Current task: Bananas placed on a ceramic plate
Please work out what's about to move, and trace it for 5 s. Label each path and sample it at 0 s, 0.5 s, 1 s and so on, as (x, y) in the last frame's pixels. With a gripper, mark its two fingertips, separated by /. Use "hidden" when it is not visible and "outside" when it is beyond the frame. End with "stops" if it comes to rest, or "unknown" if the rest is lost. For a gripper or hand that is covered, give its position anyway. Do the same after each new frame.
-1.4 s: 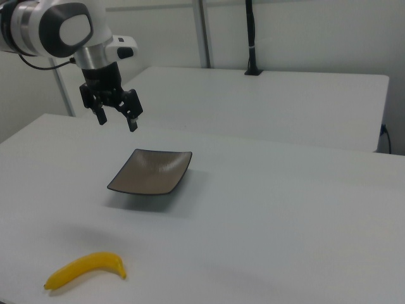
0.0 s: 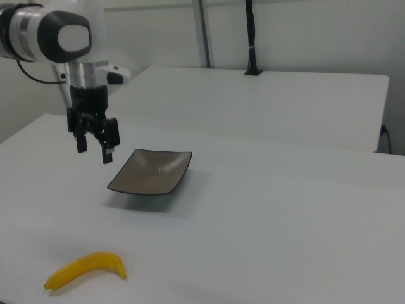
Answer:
yellow banana: (85, 265) (85, 265) (85, 265) (85, 265) (85, 265) (85, 265) (85, 266) (85, 267) (87, 265) (91, 257) (97, 232)
gripper: (108, 162)/(85, 152) (90, 201)/(75, 186) (92, 228)/(85, 208) (91, 249)/(89, 227) (87, 264)/(85, 242) (86, 270)/(84, 252) (87, 270)/(85, 256) (88, 270)/(86, 262) (90, 269)/(89, 262) (92, 265)/(91, 258) (101, 233)/(99, 226)

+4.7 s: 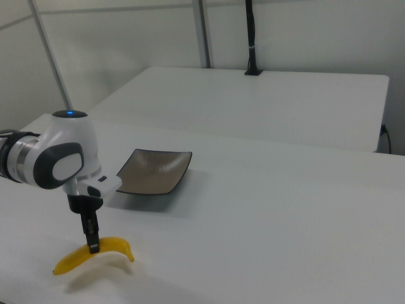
yellow banana: (93, 250) (101, 216) (111, 186) (127, 173) (144, 159) (151, 158) (154, 160) (156, 163) (156, 168) (157, 170) (157, 171)
gripper: (95, 254)/(94, 247) (104, 214)/(102, 207) (114, 186)/(111, 180) (131, 165)/(127, 160) (148, 158)/(144, 152) (156, 161)/(152, 155) (155, 164)/(152, 158) (156, 165)/(152, 158) (157, 166)/(151, 157) (159, 164)/(147, 147) (143, 141)/(130, 126)

